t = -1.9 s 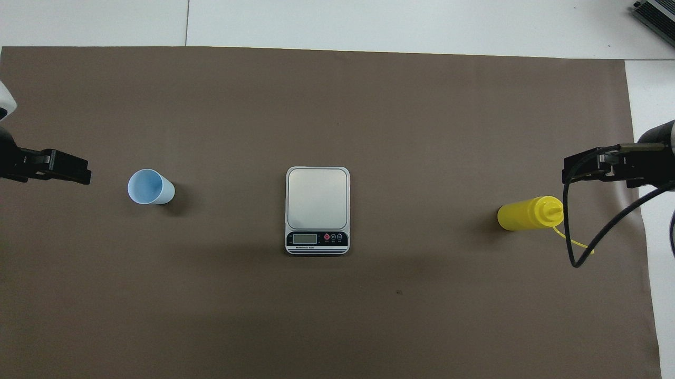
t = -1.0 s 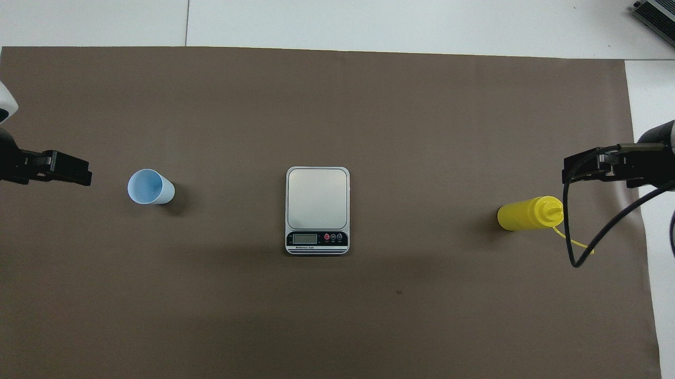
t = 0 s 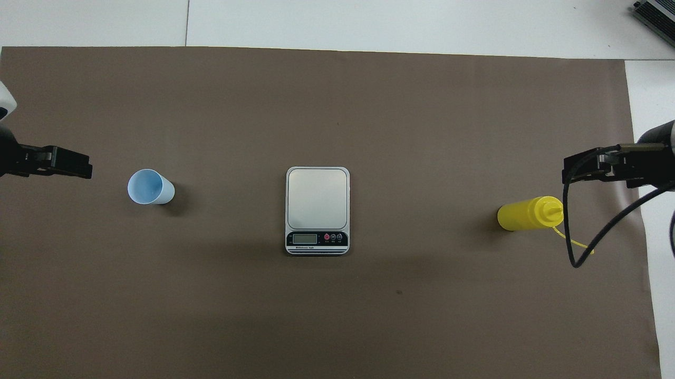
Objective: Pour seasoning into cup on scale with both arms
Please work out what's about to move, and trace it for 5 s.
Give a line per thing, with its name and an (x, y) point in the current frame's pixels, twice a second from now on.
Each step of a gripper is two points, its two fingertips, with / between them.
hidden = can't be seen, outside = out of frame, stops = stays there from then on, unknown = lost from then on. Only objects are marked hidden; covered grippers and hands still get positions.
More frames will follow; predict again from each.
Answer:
light blue cup: (151, 187) (151, 187) (151, 187) (151, 187) (148, 180) (152, 164) (213, 150) (292, 170) (310, 178) (314, 182) (314, 183)
robot's left gripper: (84, 170)/(24, 169) (109, 155)/(60, 156) (136, 175)/(95, 180) (151, 186)/(112, 192) (142, 191)/(134, 193) (126, 164)/(125, 165) (199, 154)/(198, 154) (289, 176)/(287, 177) (297, 181)/(295, 181) (300, 186)/(299, 186) (307, 178)/(282, 181)

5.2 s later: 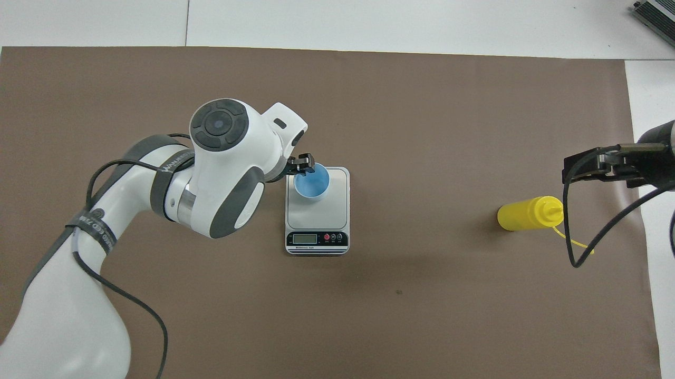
robot's left gripper: (298, 168)/(263, 172) (215, 154)/(168, 160) (130, 170)/(75, 170) (102, 187)/(42, 185) (91, 184)/(31, 183) (83, 179)/(23, 180) (84, 182)/(25, 182) (89, 184)/(30, 184) stops
robot's right gripper: (627, 180)/(567, 177) (627, 180)/(567, 177) (631, 179)/(570, 175) (634, 180)/(573, 175) (646, 174)/(587, 161) (629, 203)/(588, 167) (609, 221)/(580, 180) (589, 222)/(568, 182) (573, 225)/(557, 186) (554, 225)/(540, 188) (538, 231)/(526, 194)

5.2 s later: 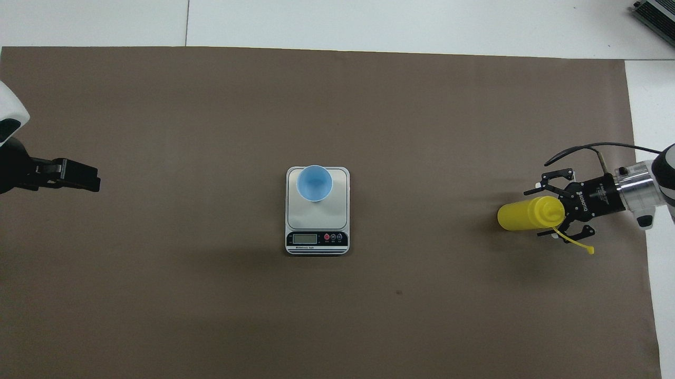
yellow squeeze bottle: (530, 214) (530, 211) (531, 206) (504, 197) (469, 189) (432, 174) (405, 161) (373, 156) (366, 148) (370, 143) (371, 141)
robot's right gripper: (537, 232)/(525, 195) (531, 227)/(521, 196) (529, 218)/(524, 197) (502, 209)/(494, 186) (466, 202)/(457, 180) (436, 187)/(430, 165) (410, 171)/(406, 150) (379, 163)/(375, 143) (372, 155)/(368, 135) stops

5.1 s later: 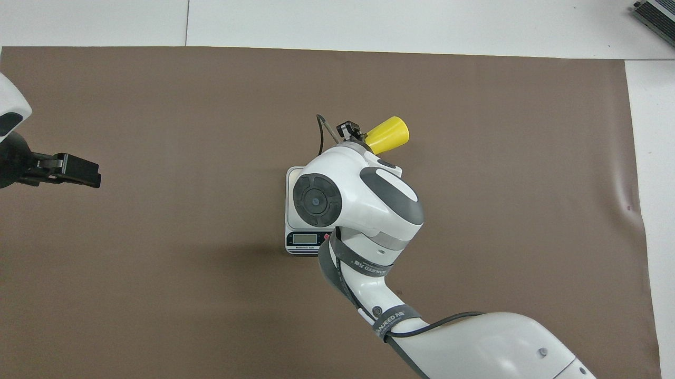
yellow squeeze bottle: (371, 141) (370, 144) (376, 133) (376, 130) (376, 128) (374, 127) (372, 126) (377, 125) (382, 130) (387, 133) (402, 132)
robot's right gripper: (372, 154)/(364, 136) (367, 157)/(358, 139) (375, 145)/(364, 127) (376, 140)/(362, 124) (375, 139)/(361, 124) (373, 138)/(359, 123) (372, 137)/(358, 122) (375, 133)/(362, 117) (377, 143)/(370, 122) (387, 145)/(387, 122) (412, 141)/(414, 117)

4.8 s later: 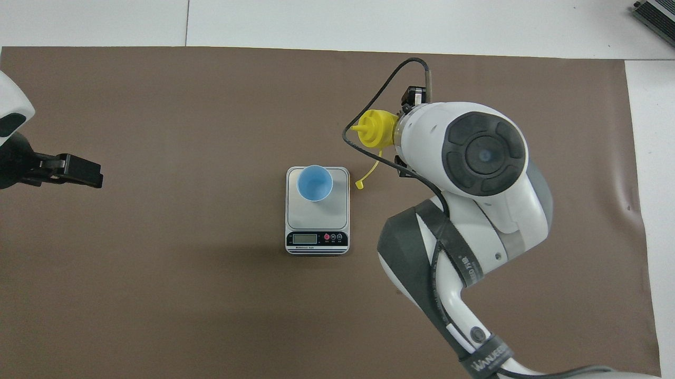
yellow squeeze bottle: (390, 130) (427, 137) (475, 143) (512, 166) (534, 187) (540, 195) stops
robot's right gripper: (400, 140)/(403, 116) (434, 152)/(435, 128) (472, 160)/(471, 135) (508, 182)/(504, 158) (528, 201)/(524, 178) (534, 205)/(530, 184) (536, 212)/(532, 192) (536, 208)/(533, 189) (540, 212)/(535, 182) (566, 221)/(555, 183) (609, 221)/(582, 187)

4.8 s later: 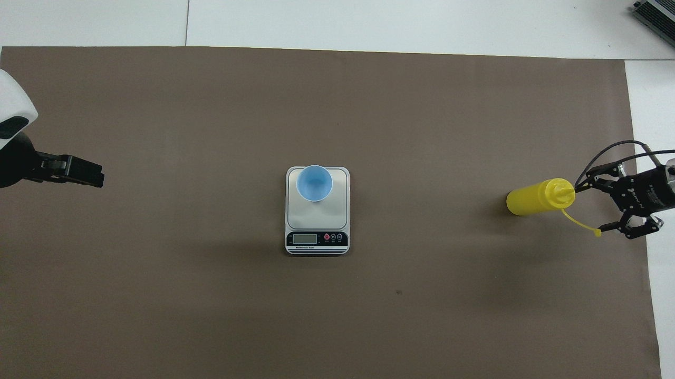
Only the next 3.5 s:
robot's right gripper: (598, 227)/(575, 191) (637, 203)/(598, 176) (594, 183)/(547, 169) (591, 163)/(536, 154) (612, 167)/(553, 163) (627, 180)/(568, 179) (625, 184)/(565, 184) (624, 184)/(564, 184)

